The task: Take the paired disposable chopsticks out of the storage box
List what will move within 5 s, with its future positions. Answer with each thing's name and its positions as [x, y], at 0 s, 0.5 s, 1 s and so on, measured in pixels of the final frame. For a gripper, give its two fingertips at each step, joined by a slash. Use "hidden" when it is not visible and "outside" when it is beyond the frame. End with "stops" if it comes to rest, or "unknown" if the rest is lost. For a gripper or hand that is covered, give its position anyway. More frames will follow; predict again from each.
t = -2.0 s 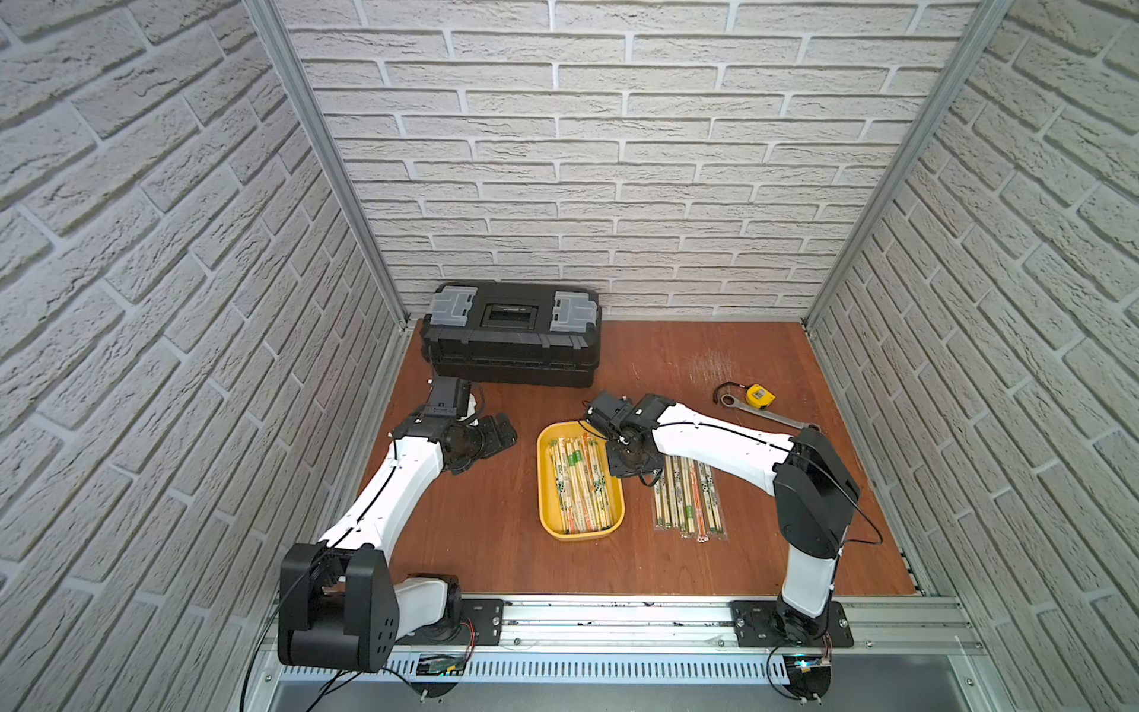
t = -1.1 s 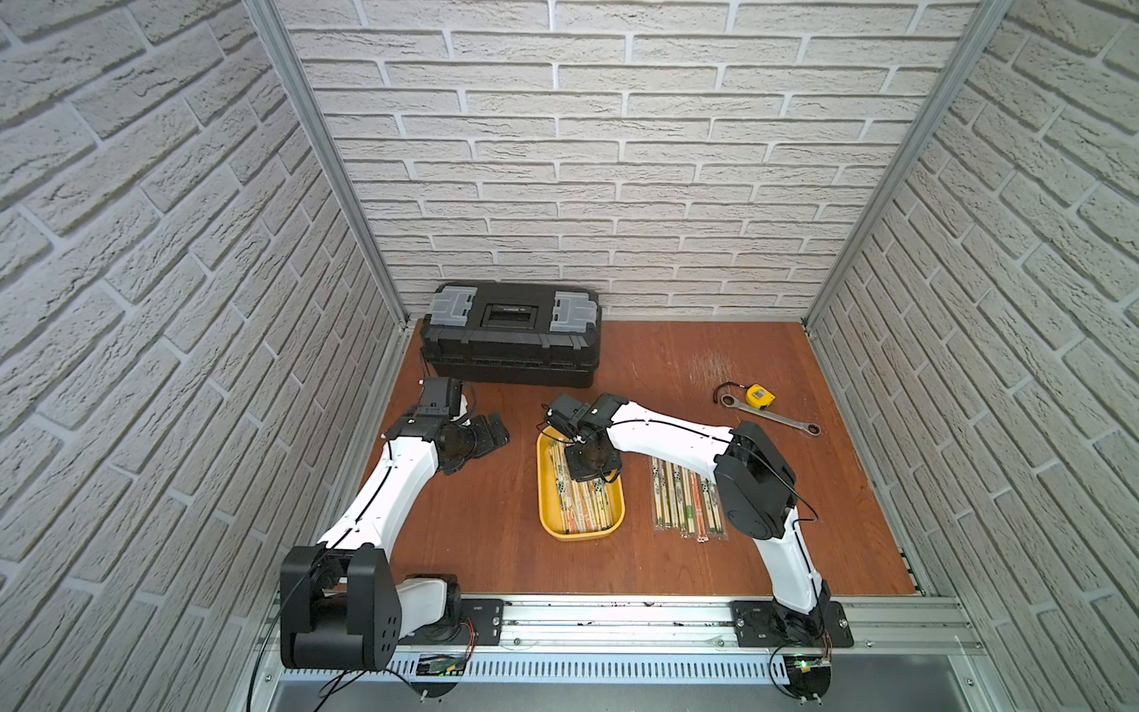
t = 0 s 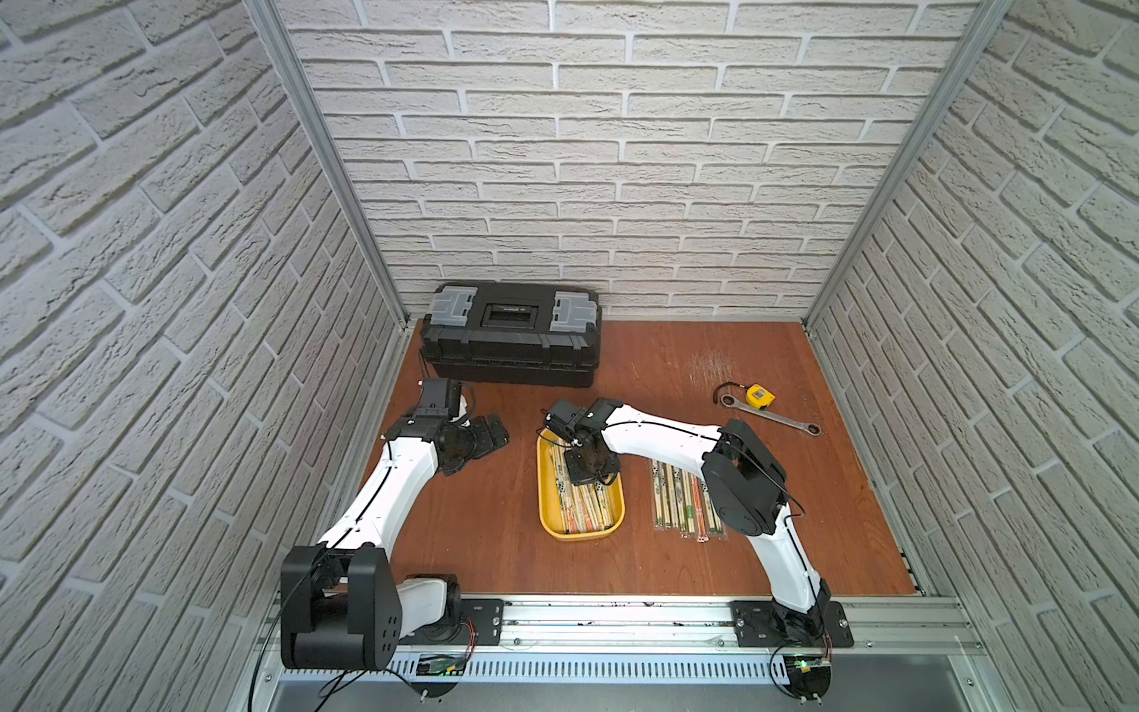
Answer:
wrapped chopstick pair: [593, 484] [595, 481] [606, 473] [621, 466] [636, 480] [643, 487] stops
robot's right gripper: [587, 479]/[591, 478] [585, 472]/[588, 472] [579, 460]/[582, 459] [623, 436]/[627, 436] [637, 463]/[640, 463] [641, 471]/[644, 471] [640, 471]/[648, 470] [638, 459]/[647, 458] [590, 454]/[598, 452] [587, 475]/[595, 474] [589, 479]/[598, 477]

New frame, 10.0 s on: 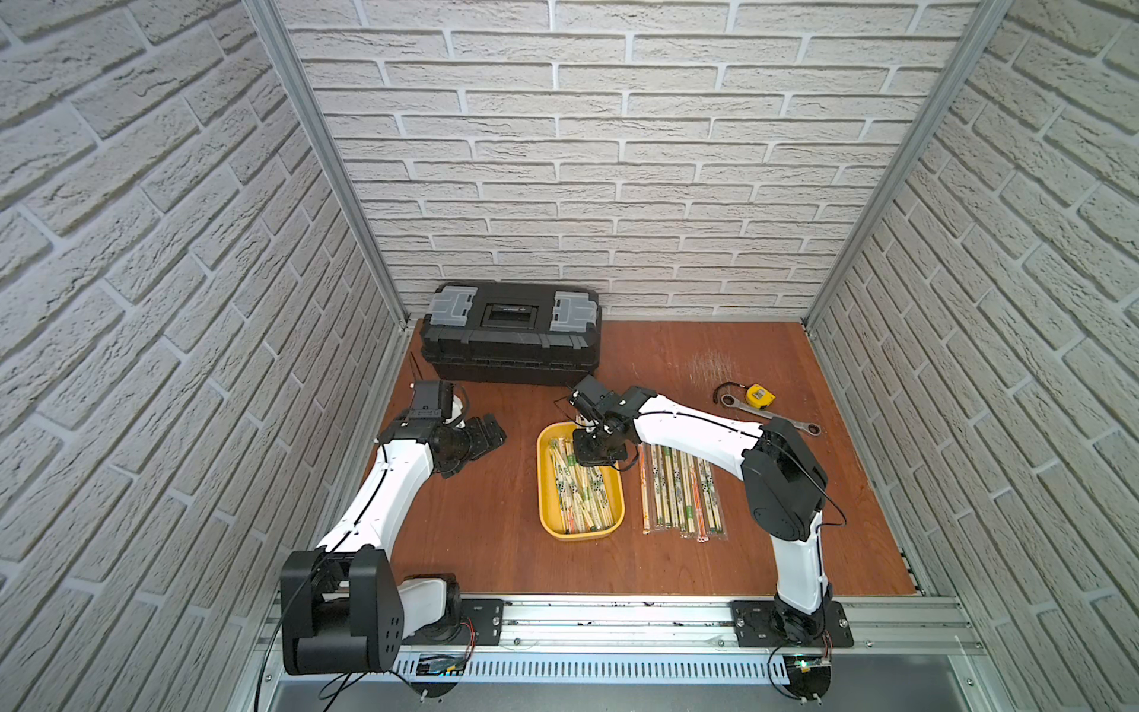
wrapped chopstick pair: [596, 484] [596, 484] [593, 482] [602, 455] [633, 473] [637, 482] stops
robot's right gripper: [579, 462]/[589, 462] [578, 463]/[589, 462] [580, 465]/[583, 464] [601, 421]/[604, 421] [635, 453]/[638, 453] [630, 467]/[633, 467] [632, 477]/[641, 476] [627, 476]/[636, 475] [594, 464]/[604, 463] [565, 464]/[576, 461] [552, 489]/[563, 485]

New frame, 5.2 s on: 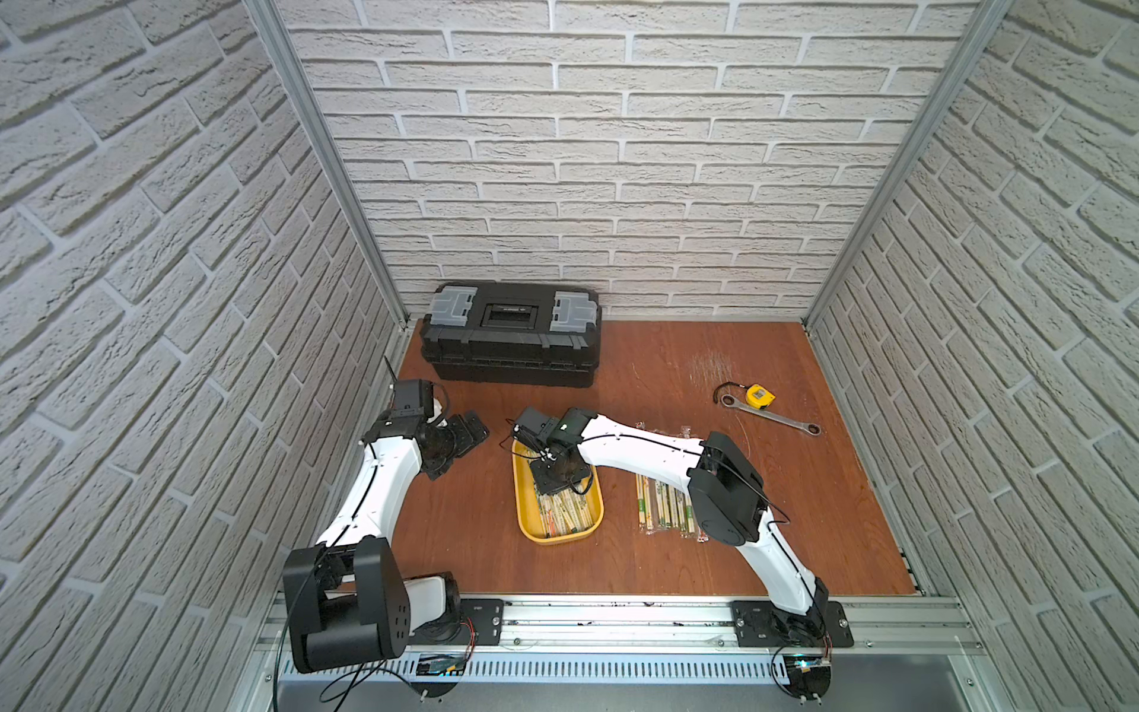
wrapped chopstick pair: [561, 488] [561, 488] [562, 485] [578, 473] [612, 469] [628, 479] stops
robot's right gripper: [549, 488]/[559, 484] [551, 491]/[558, 488] [551, 484]/[557, 482] [566, 474]/[569, 474] [613, 444]/[616, 444] [624, 472]/[627, 472] [627, 475]/[630, 475] [625, 474]/[637, 474] [581, 444]/[593, 443] [560, 482]/[569, 478] [560, 484]/[569, 481]

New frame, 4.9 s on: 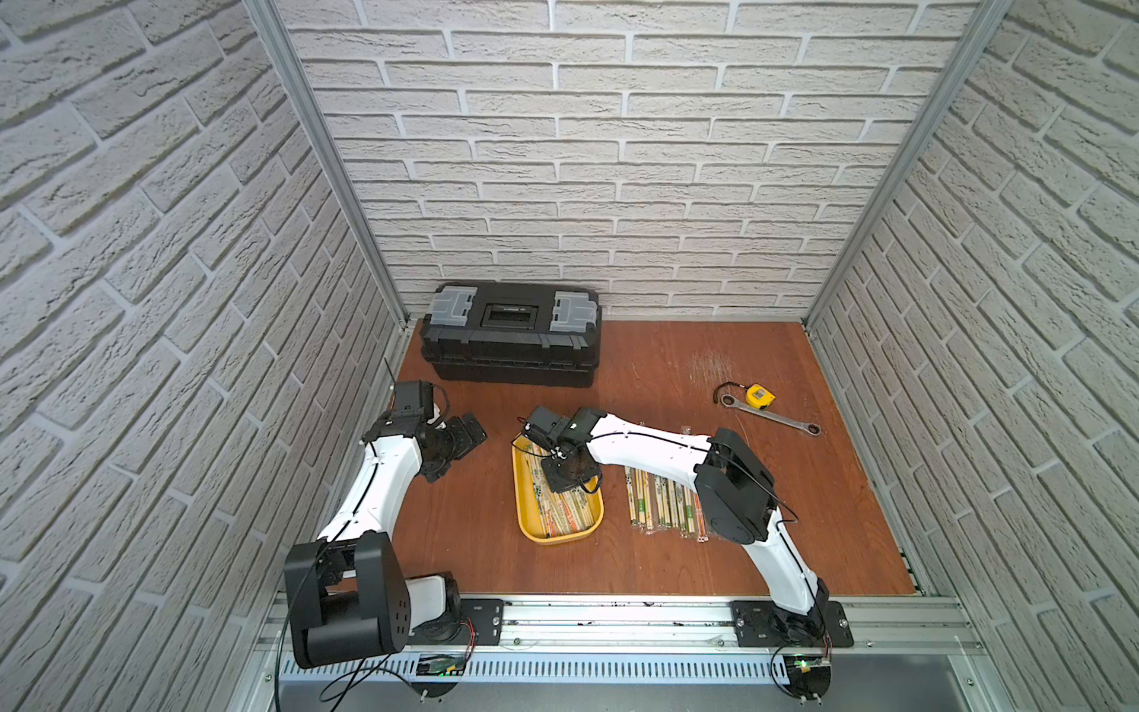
robot's right gripper: [561, 484]/[569, 481] [559, 485]/[567, 482] [560, 484]/[565, 482] [559, 484]/[569, 480] [562, 482]/[566, 480] [562, 462]/[567, 461] [562, 467]/[568, 466] [563, 466]/[568, 466] [558, 449]/[563, 448] [561, 458]/[568, 458] [563, 458]/[575, 457]

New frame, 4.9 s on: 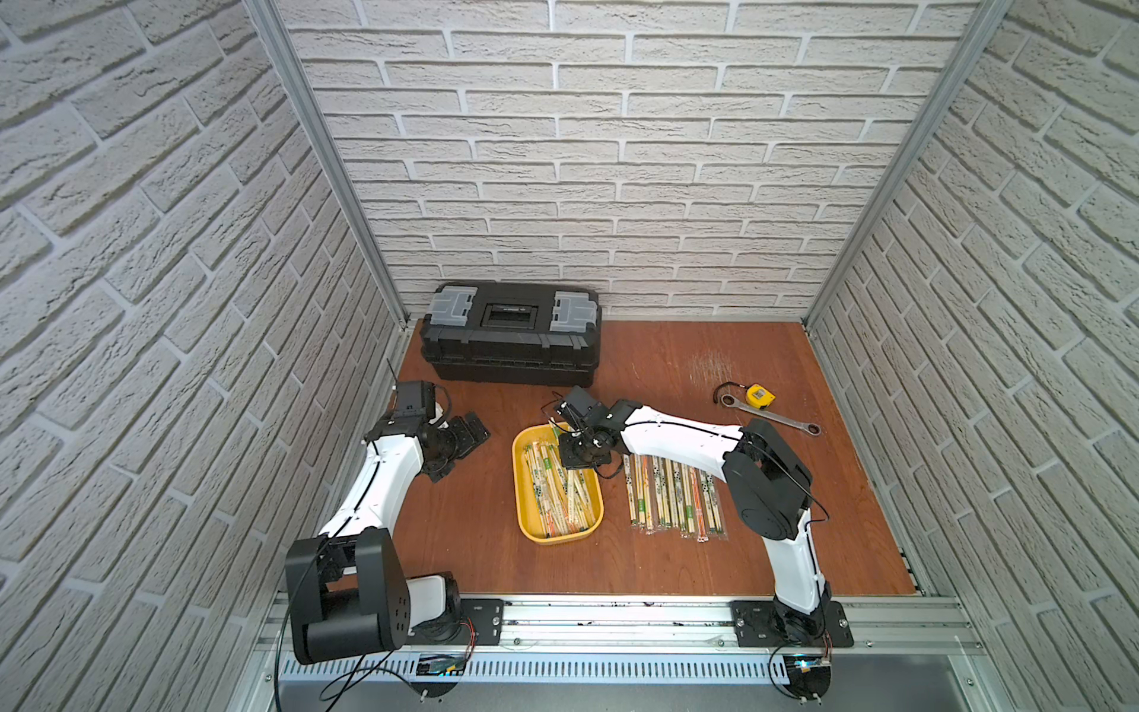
wrapped chopstick pair: [575, 484] [575, 484] [575, 484] [576, 477] [576, 468] [626, 459] [625, 478] stops
robot's right gripper: [563, 461]/[575, 460] [562, 445]/[573, 445] [565, 444]/[574, 443] [567, 447]/[571, 447] [570, 427]/[573, 427] [620, 415]/[623, 415] [616, 448]/[618, 448] [614, 452]/[621, 452] [607, 436]/[619, 436] [557, 443]/[573, 440] [554, 452]/[567, 449]

